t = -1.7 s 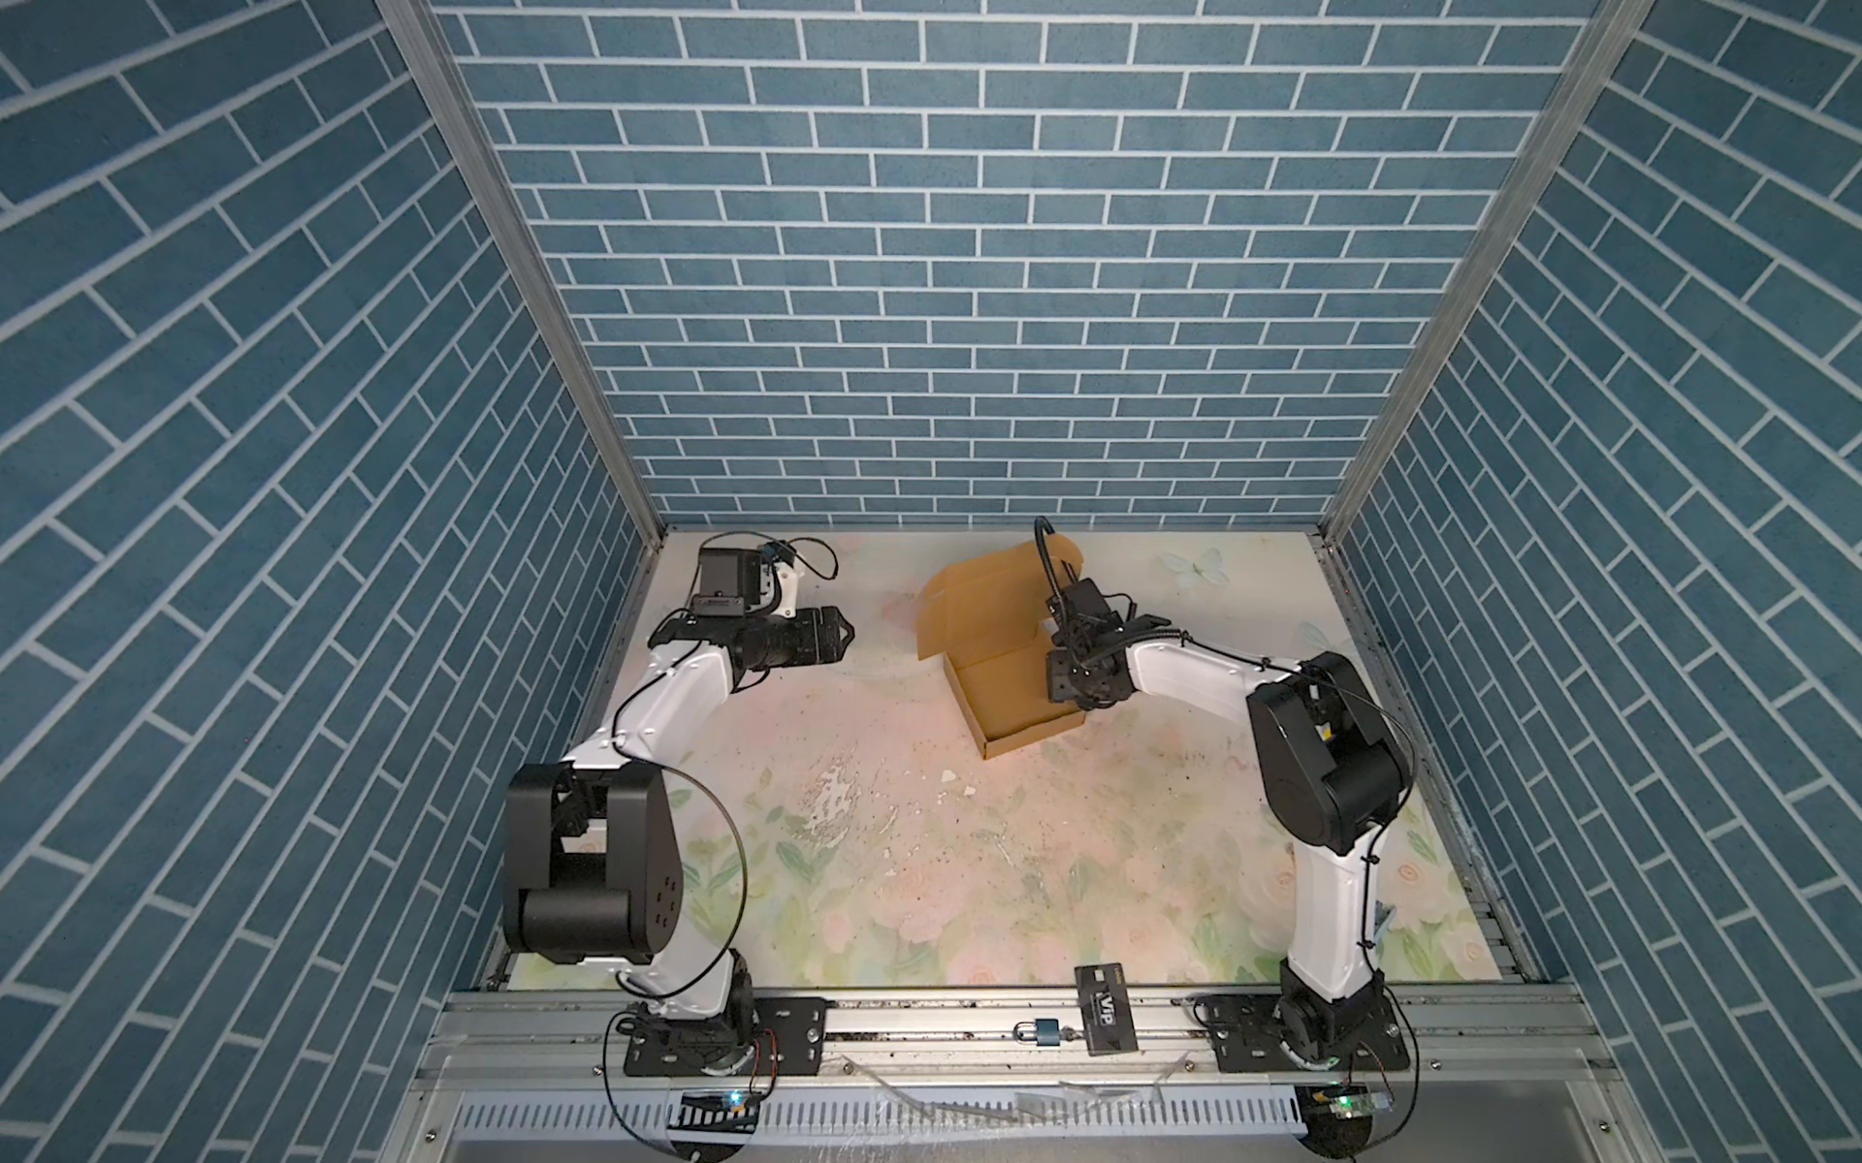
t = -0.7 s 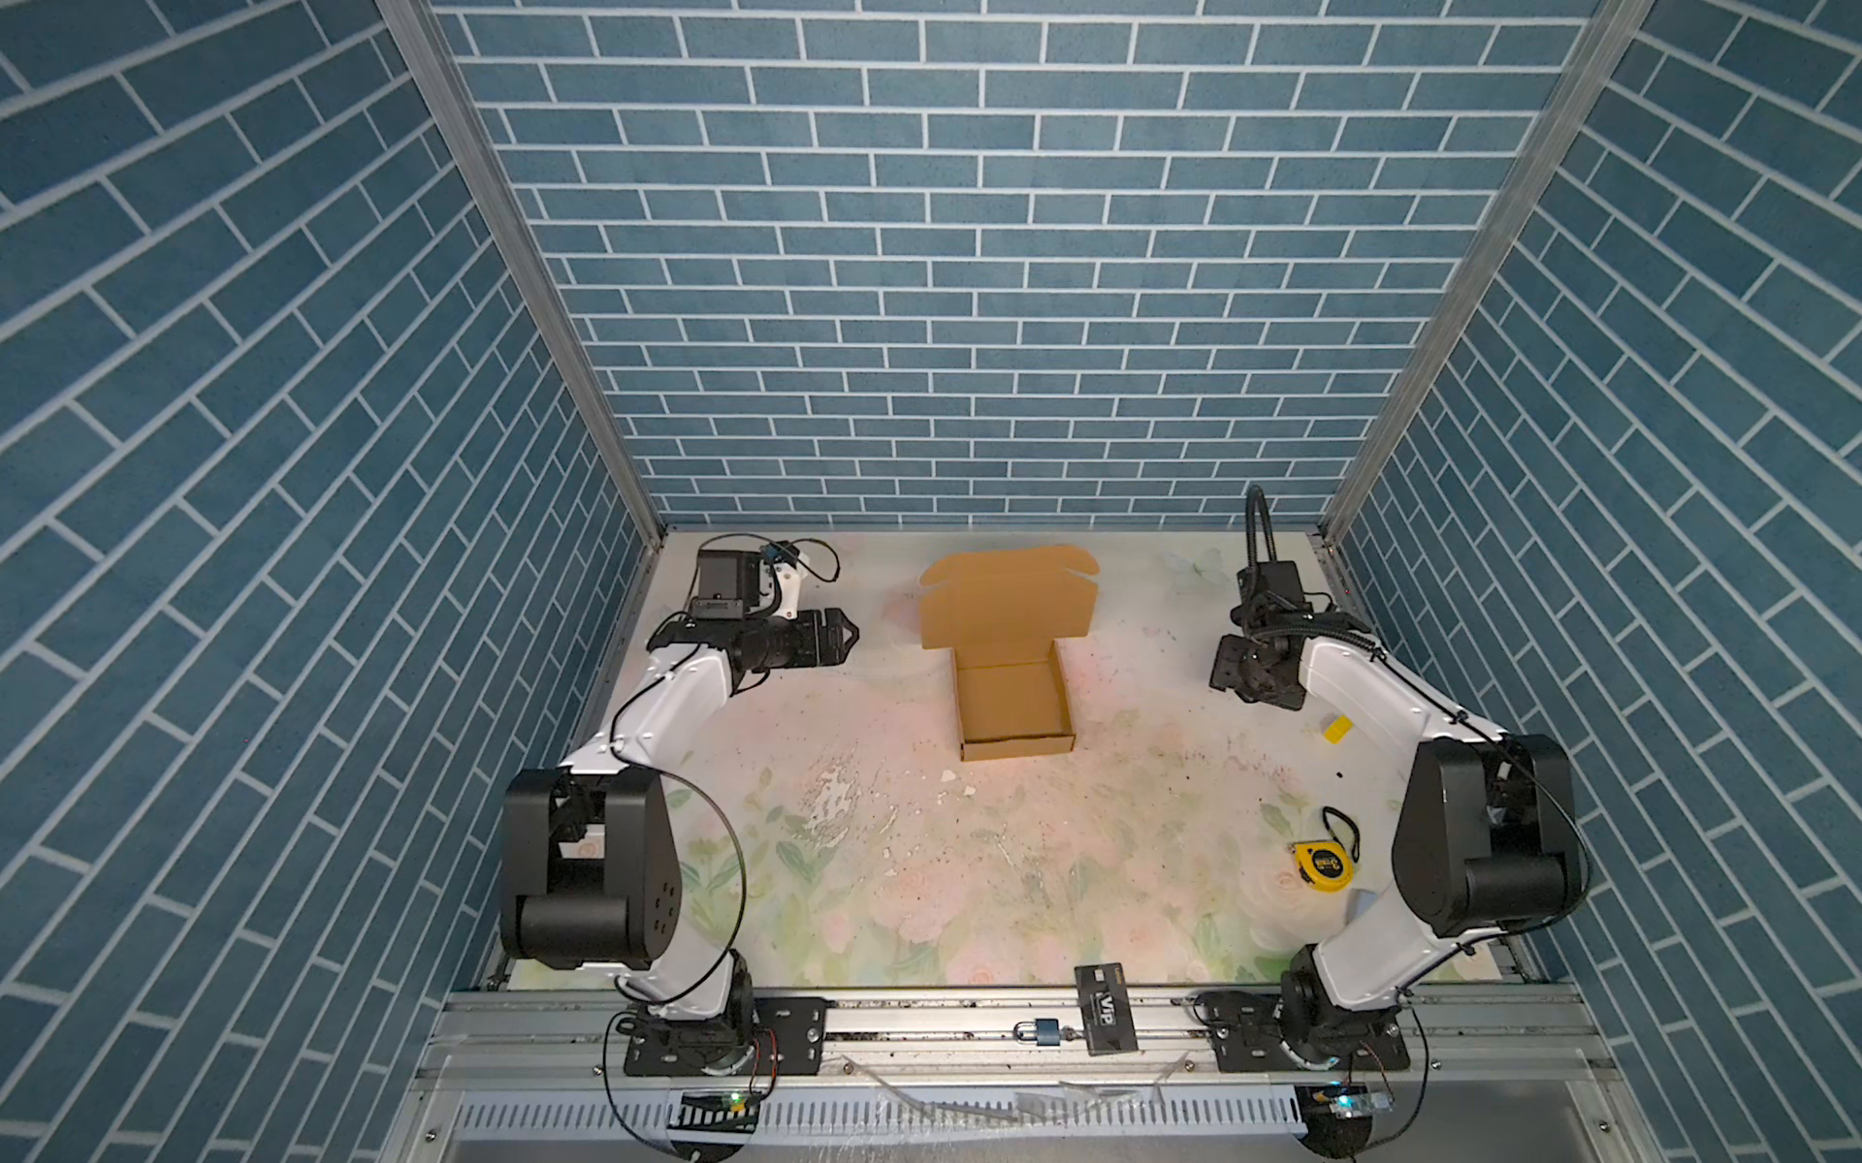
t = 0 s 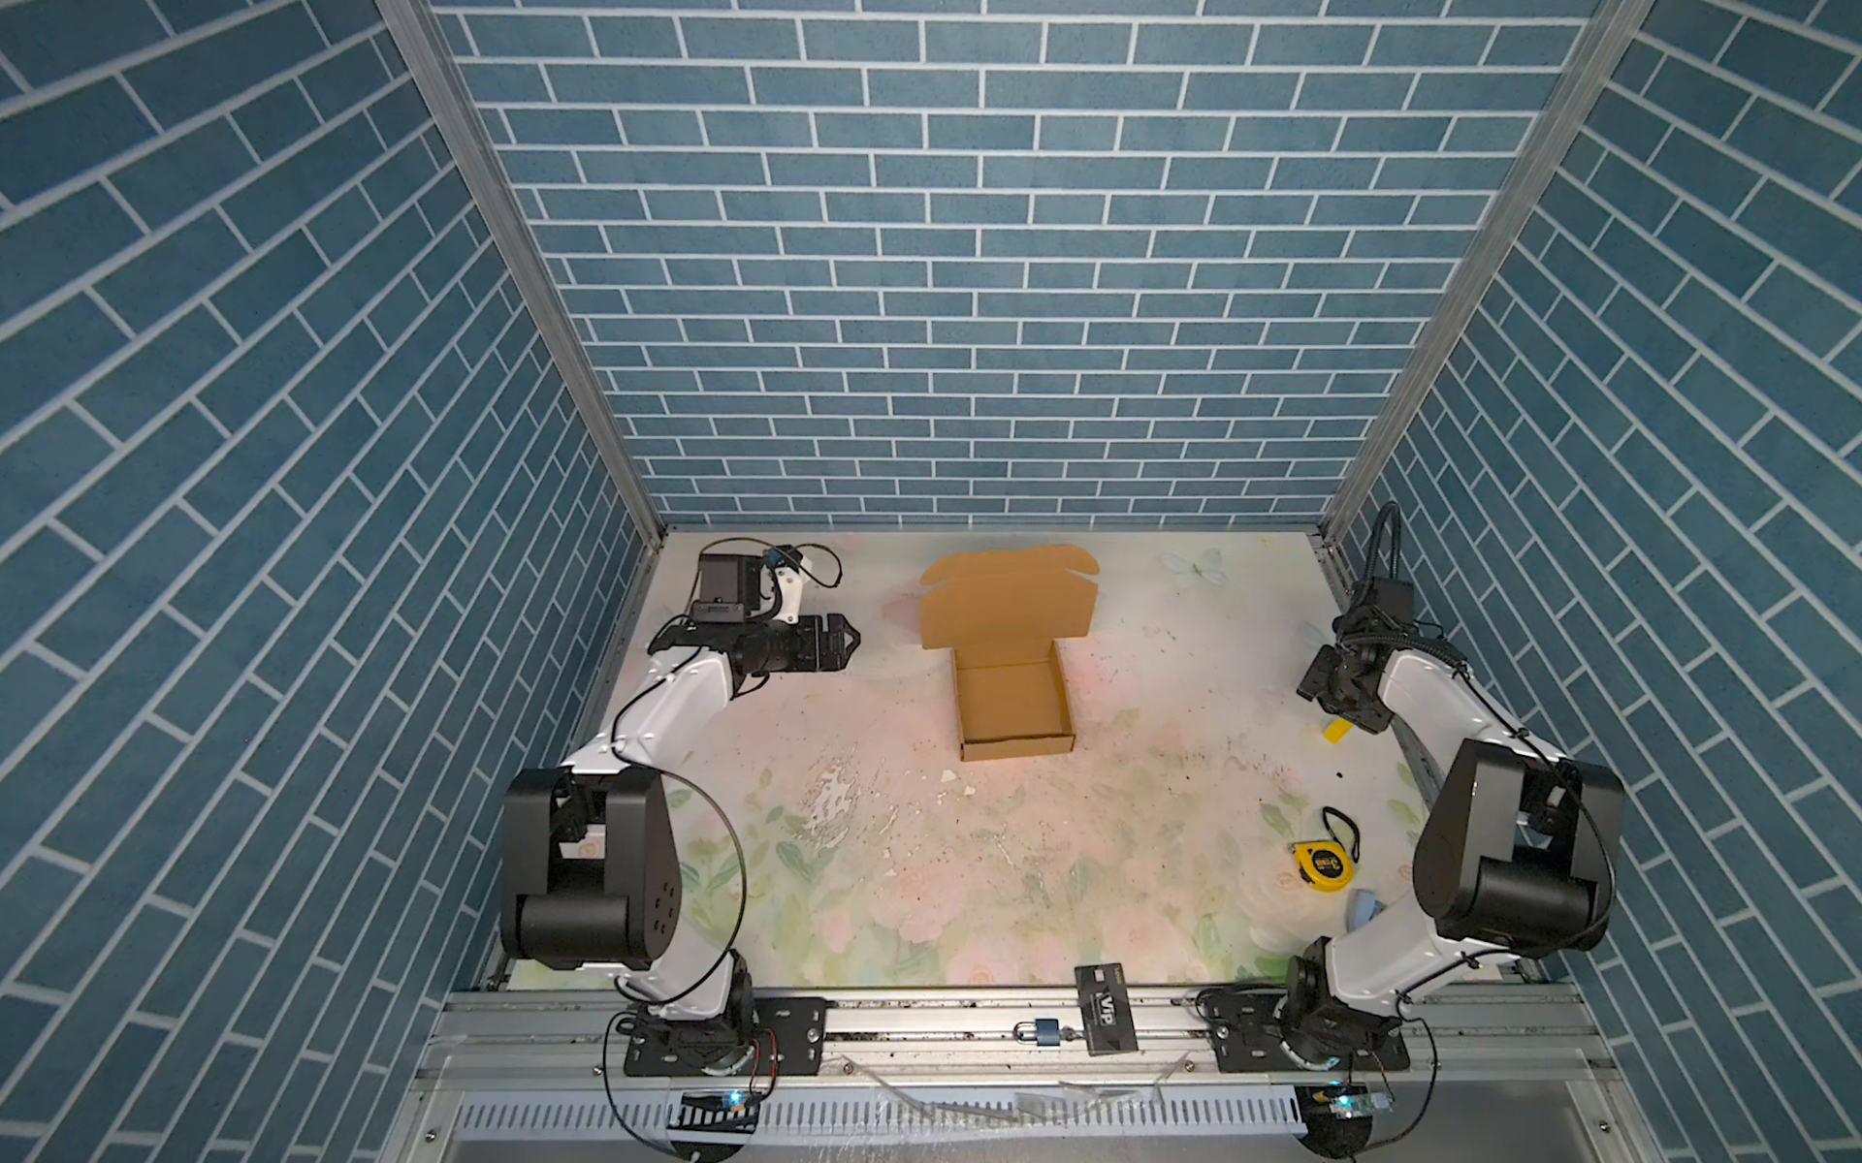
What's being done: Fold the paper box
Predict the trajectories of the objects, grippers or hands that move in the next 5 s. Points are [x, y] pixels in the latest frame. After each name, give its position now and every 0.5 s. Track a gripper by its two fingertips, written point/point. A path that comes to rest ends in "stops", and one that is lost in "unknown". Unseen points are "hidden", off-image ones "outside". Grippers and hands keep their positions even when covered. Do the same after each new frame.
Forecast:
small yellow block: [1335, 730] [1335, 730] [1335, 730] [1334, 730] [1323, 715] [1239, 696] [1145, 687] [1050, 677] [1009, 698] [992, 711] [1004, 715]
robot's right gripper: [1318, 690]/[1358, 711] [1334, 702]/[1366, 723] [1333, 714]/[1357, 731] [1335, 721]/[1349, 731] [1323, 705]/[1336, 714] [1237, 685]/[1250, 693] [1161, 691]/[1173, 697] [1047, 667]/[1058, 670] [985, 692]/[996, 694] [983, 703]/[994, 705] [995, 707]/[1011, 708]

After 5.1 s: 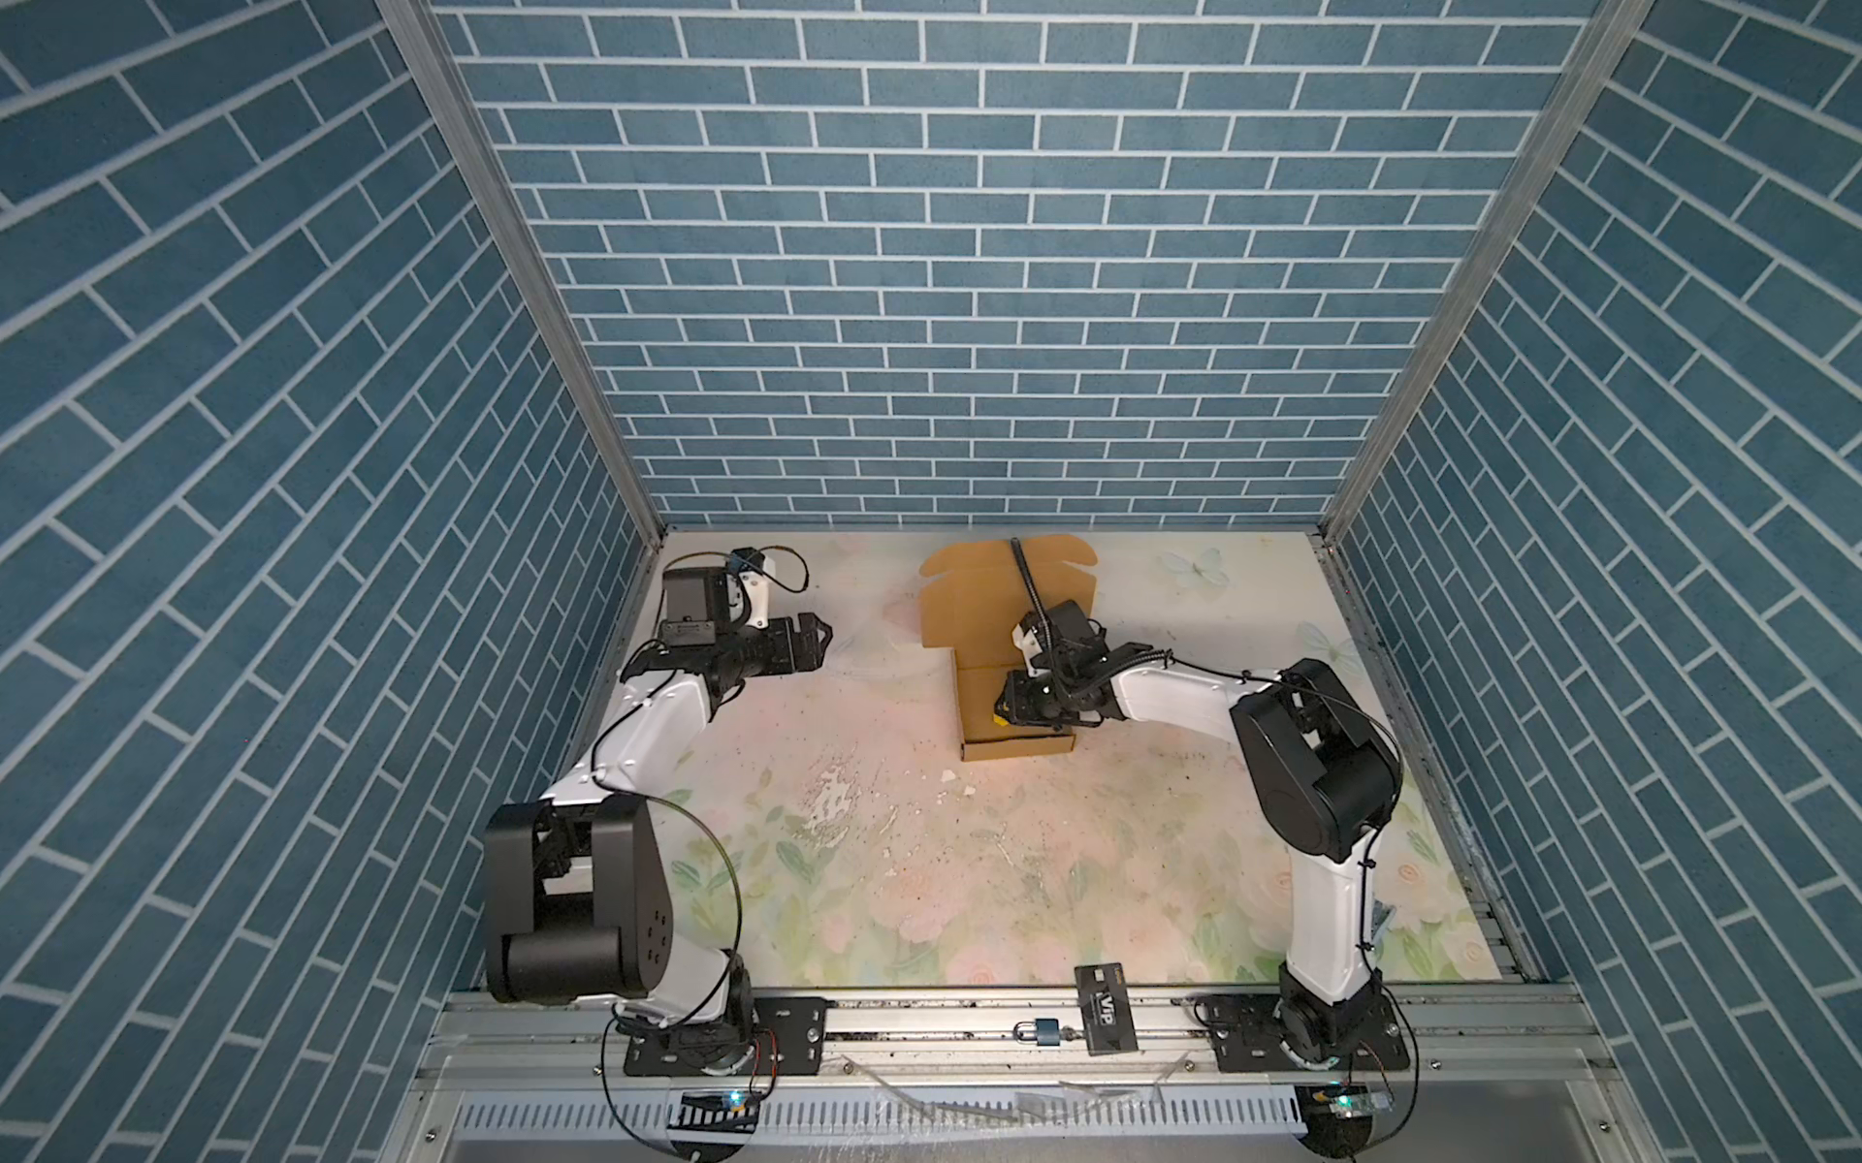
robot's left gripper: [771, 637]/[829, 631] [771, 636]/[829, 631] [771, 637]/[829, 632] [802, 635]/[850, 635] [859, 627]/[901, 641] [883, 597]/[918, 627] [900, 598]/[923, 616] [913, 595]/[928, 607] [916, 597]/[933, 610] [927, 597]/[935, 602] [939, 604]/[942, 606]
robot's right gripper: [996, 710]/[1013, 711] [1002, 710]/[1029, 709] [1015, 686]/[1043, 685] [1104, 628]/[1133, 633] [1118, 570]/[1143, 572] [1080, 583]/[1096, 582] [1075, 602]/[1089, 601] [1076, 615]/[1089, 614] [1073, 621]/[1086, 621] [1073, 628]/[1086, 628] [1065, 641]/[1078, 640]

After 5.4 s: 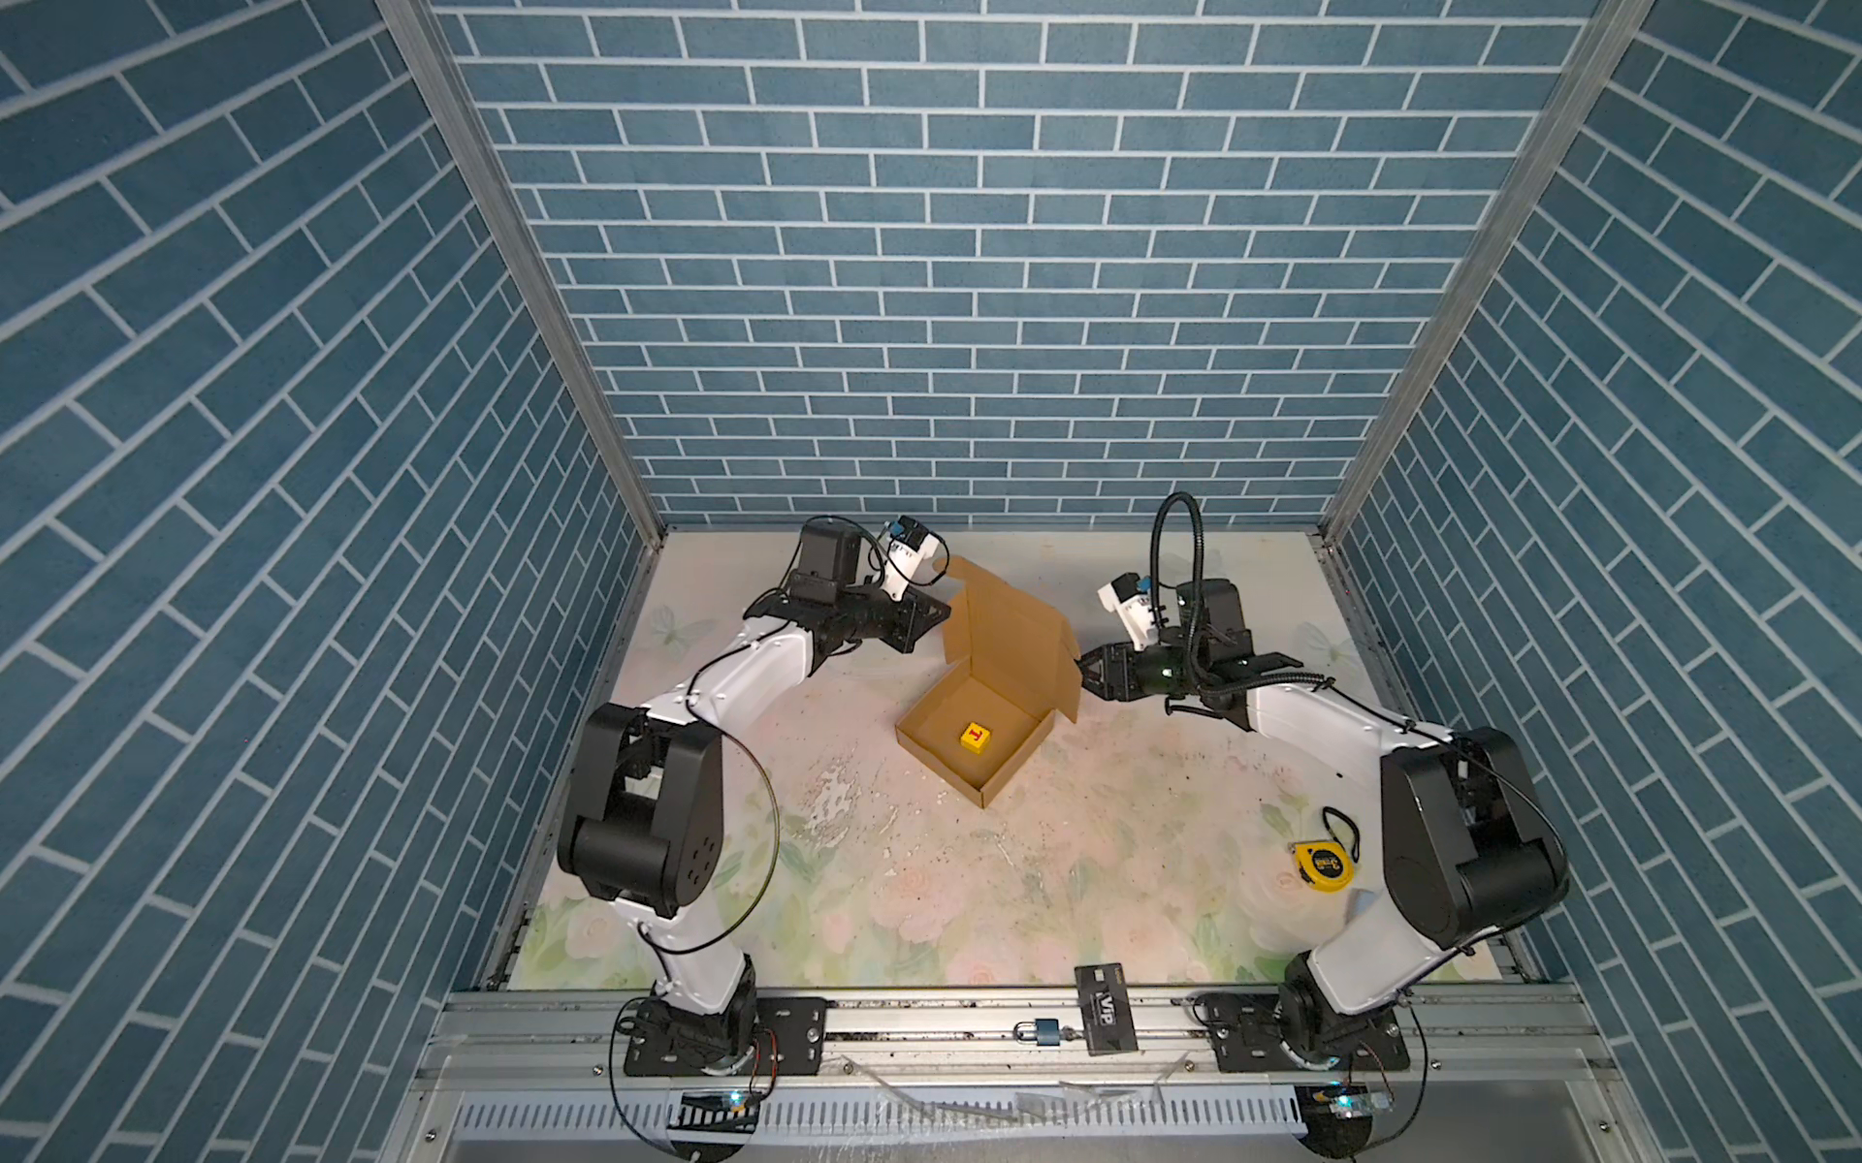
brown cardboard box: [989, 683] [981, 687] [988, 688] [1005, 687] [1021, 685] [1034, 678] [1024, 683] [1005, 691] [983, 696] [969, 699] [957, 702]
small yellow block: [975, 736] [966, 740] [972, 742] [988, 743] [1004, 743] [1022, 739] [1008, 744] [983, 750] [962, 746] [951, 743] [943, 741]
robot's right gripper: [1065, 670]/[1080, 668] [1063, 693]/[1079, 685] [1050, 730]/[1064, 712] [1046, 733]/[1060, 708] [1126, 721]/[1149, 683] [1161, 646]/[1194, 620] [1115, 651]/[1136, 623] [1091, 689]/[1105, 658] [1056, 721]/[1067, 688] [1025, 715]/[1037, 682] [1013, 750]/[1026, 711]

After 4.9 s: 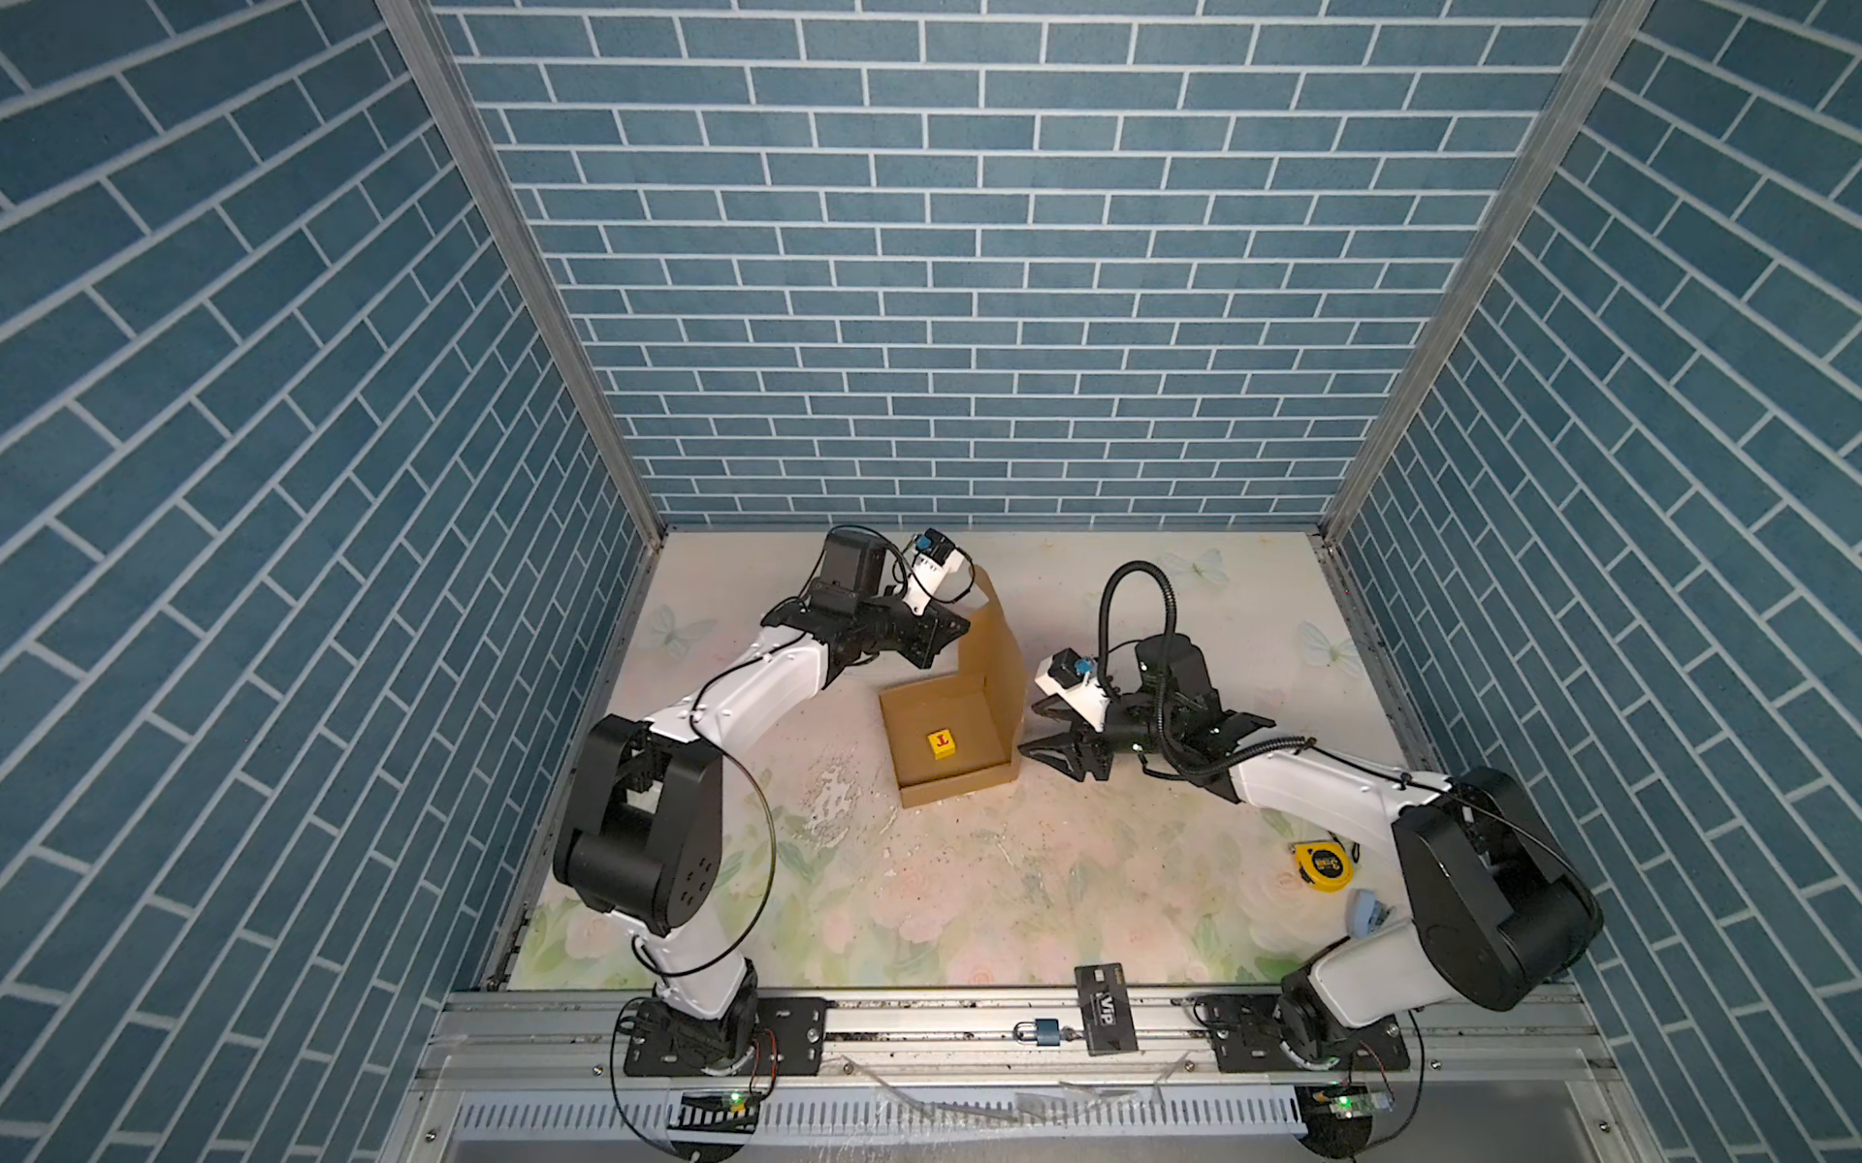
robot's left gripper: [966, 625]/[968, 626] [963, 628]/[964, 629] [949, 638]/[950, 639] [933, 651]/[937, 653] [908, 654]/[927, 663] [855, 661]/[883, 671] [830, 653]/[860, 654] [864, 652]/[889, 646] [862, 664]/[889, 658] [849, 678]/[882, 673] [837, 682]/[876, 682]
robot's right gripper: [1020, 749]/[1032, 711] [1002, 732]/[1018, 695] [995, 730]/[1011, 699] [986, 740]/[1001, 711] [982, 744]/[996, 716] [978, 748]/[991, 721] [972, 745]/[985, 717] [972, 745]/[985, 718] [975, 752]/[988, 725] [957, 749]/[967, 718] [921, 710]/[930, 681]

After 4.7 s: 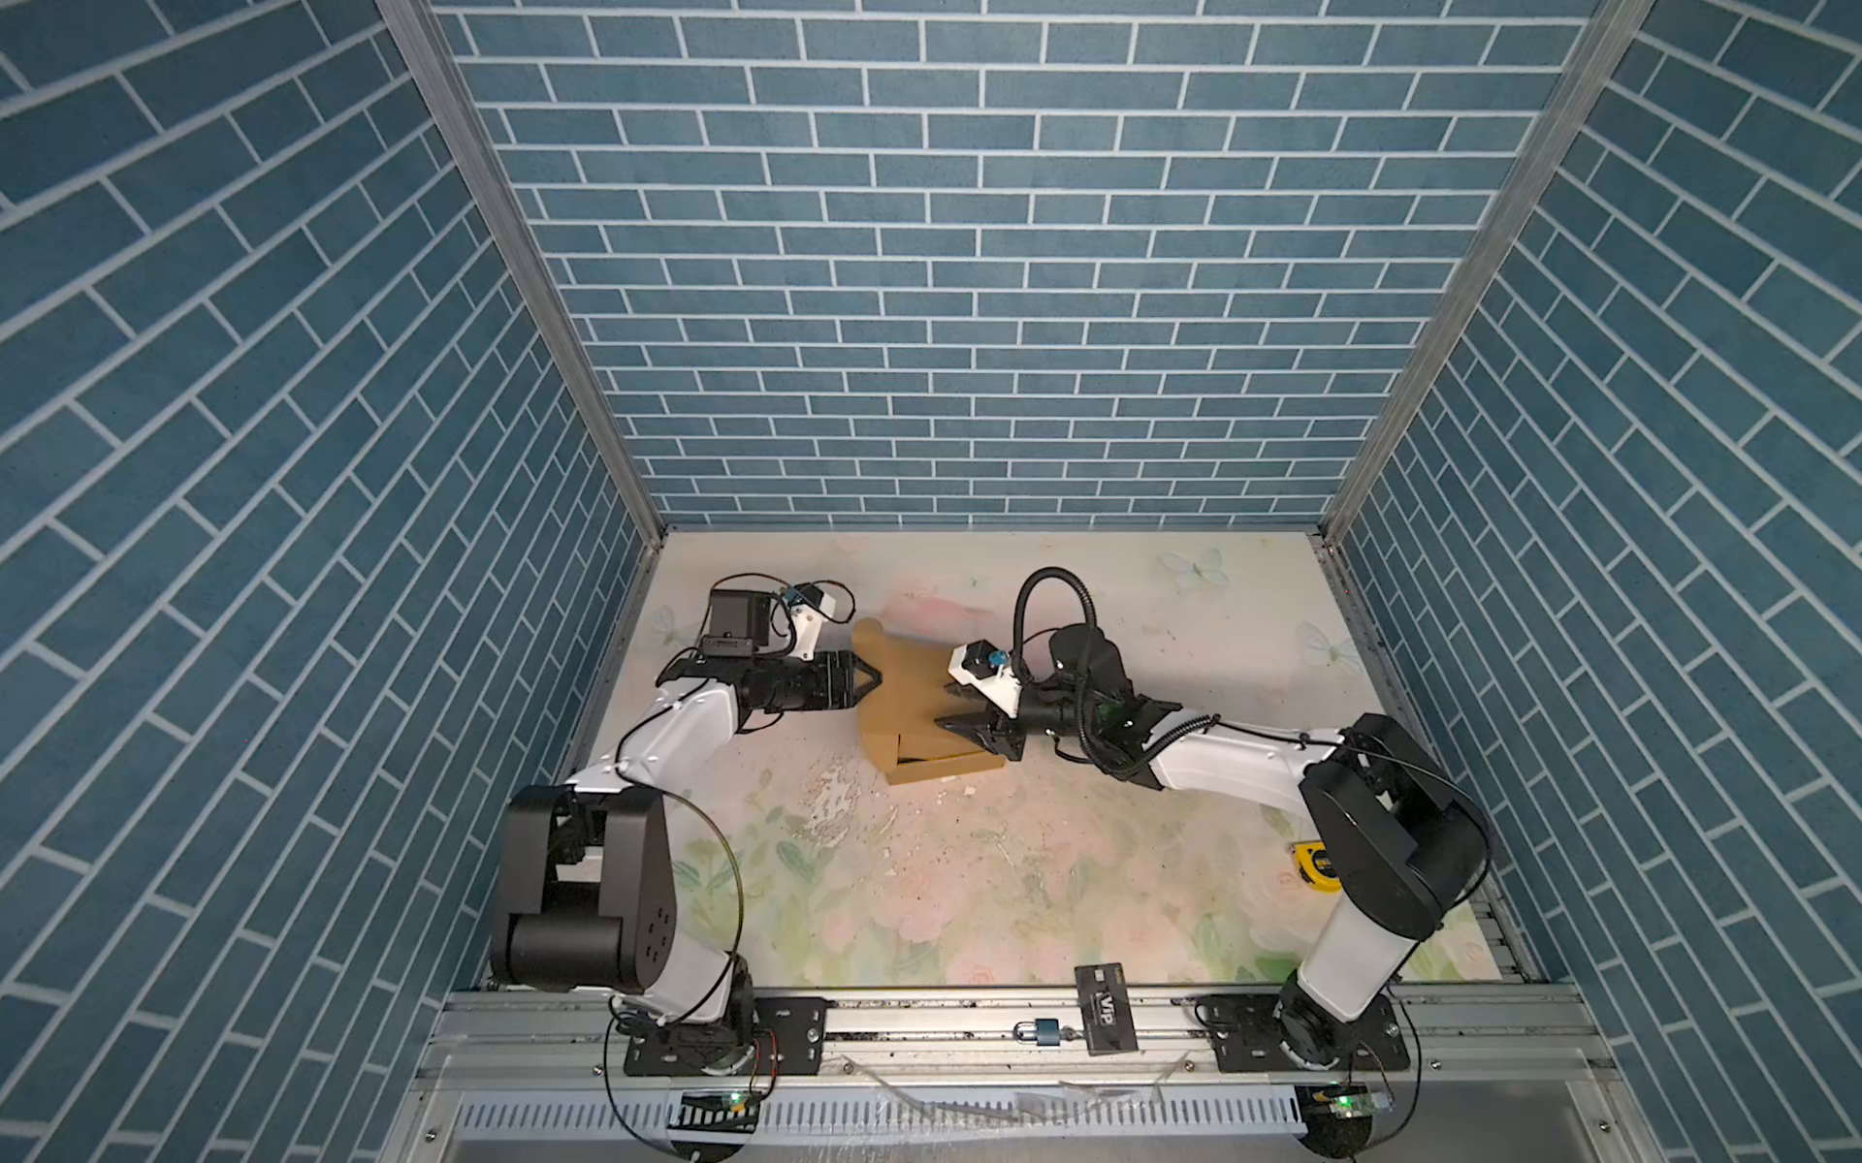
brown cardboard box: [928, 704] [928, 706] [923, 714] [922, 718] [920, 724] [921, 727] [930, 731] stops
robot's left gripper: [844, 681]/[879, 679] [834, 682]/[875, 682] [814, 675]/[861, 679] [833, 675]/[848, 677] [889, 695]/[890, 695] [892, 710]/[892, 710] [895, 716]/[896, 716] [907, 734]/[908, 734] [913, 714]/[913, 714] stops
robot's right gripper: [937, 720]/[946, 689] [921, 718]/[930, 690] [925, 733]/[934, 706] [932, 741]/[940, 716] [936, 744]/[945, 718] [936, 743]/[946, 717] [950, 740]/[961, 712] [967, 741]/[979, 713] [996, 726]/[1009, 701] [947, 758]/[947, 757] [938, 773]/[938, 772]

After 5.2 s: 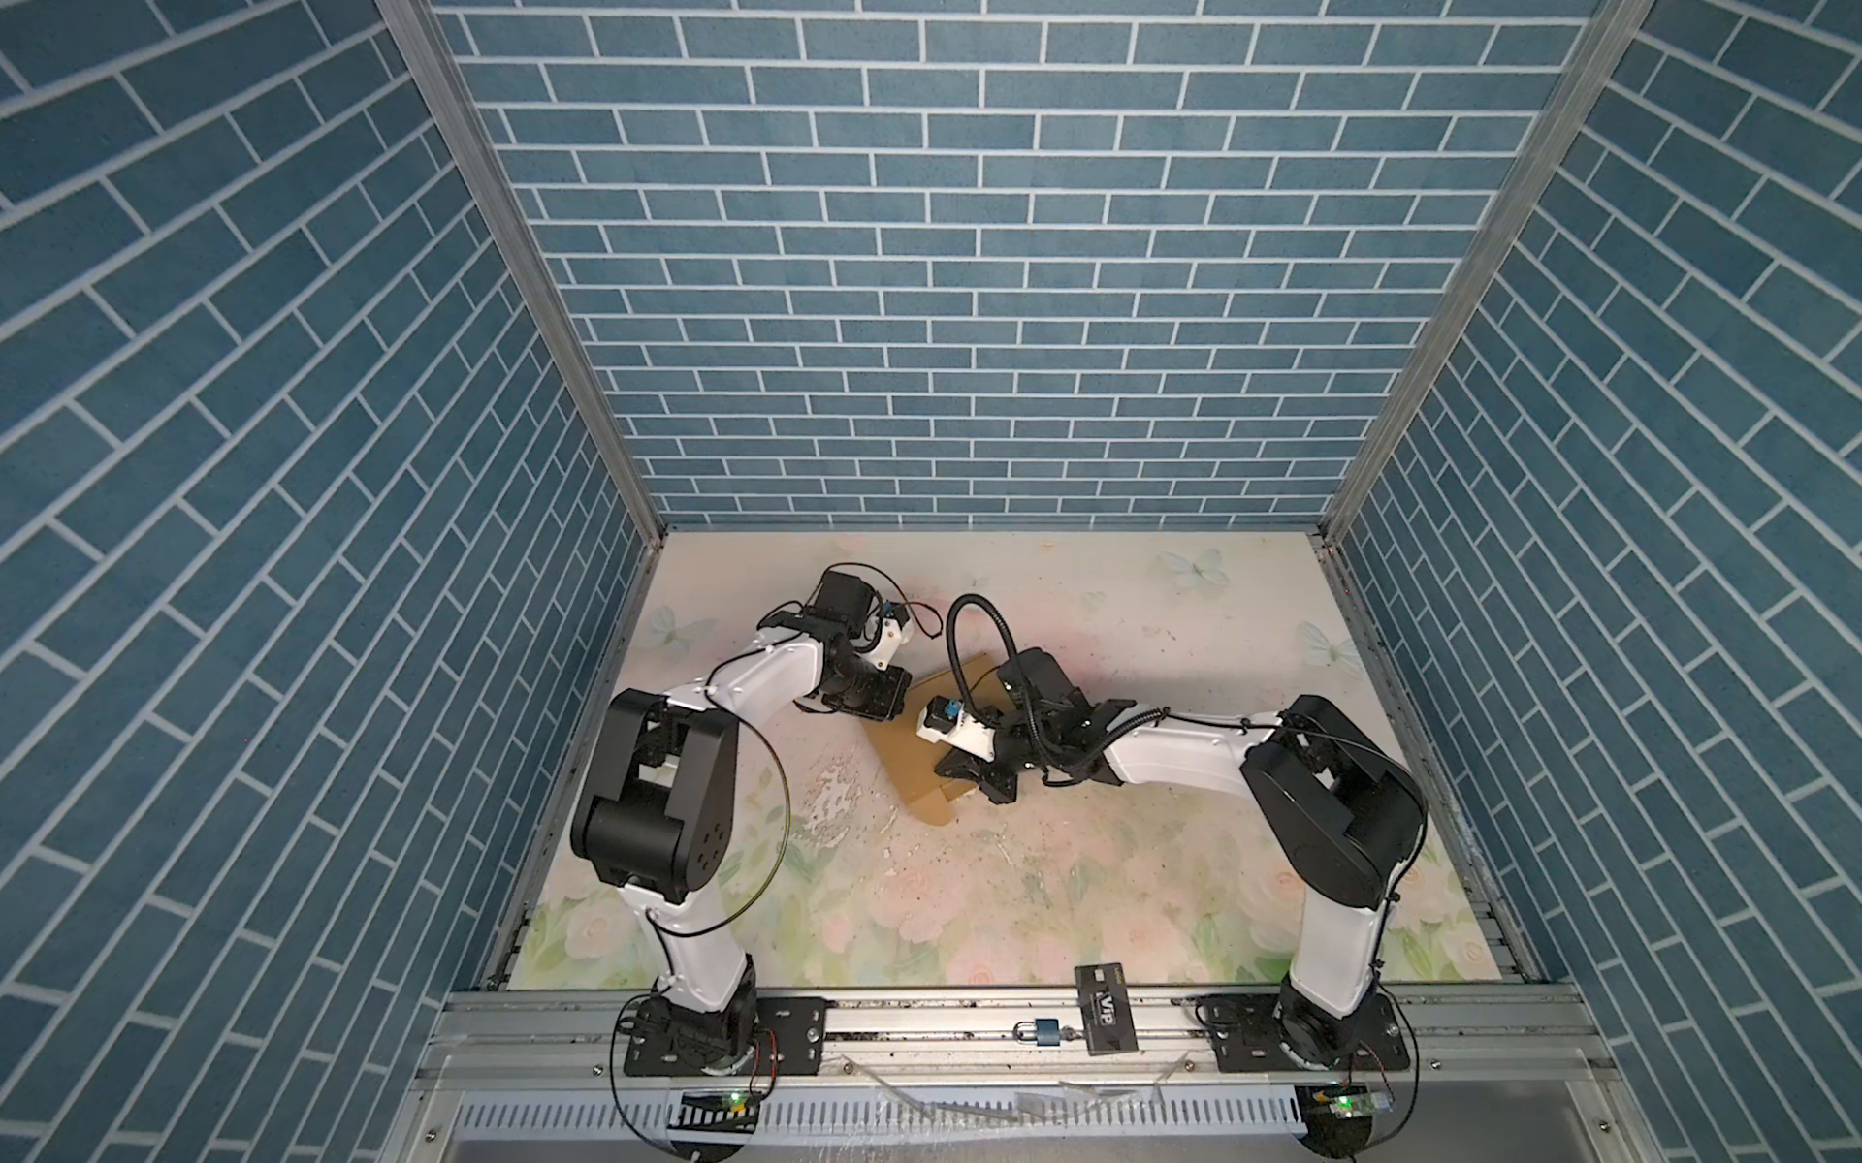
robot's left gripper: [900, 709]/[900, 709] [899, 689]/[899, 689] [898, 701]/[899, 702] [899, 679]/[907, 682] [910, 649]/[938, 662] [919, 659]/[946, 672] [925, 662]/[945, 671] stops
robot's right gripper: [939, 773]/[939, 772] [962, 750]/[962, 749] [978, 758]/[978, 757] [999, 740]/[1002, 726] [1045, 759]/[1057, 713] [1061, 784]/[1075, 723] [1050, 782]/[1063, 720] [1045, 781]/[1056, 721] [1035, 793]/[1036, 734] [1009, 765]/[1006, 711] [998, 761]/[996, 707]

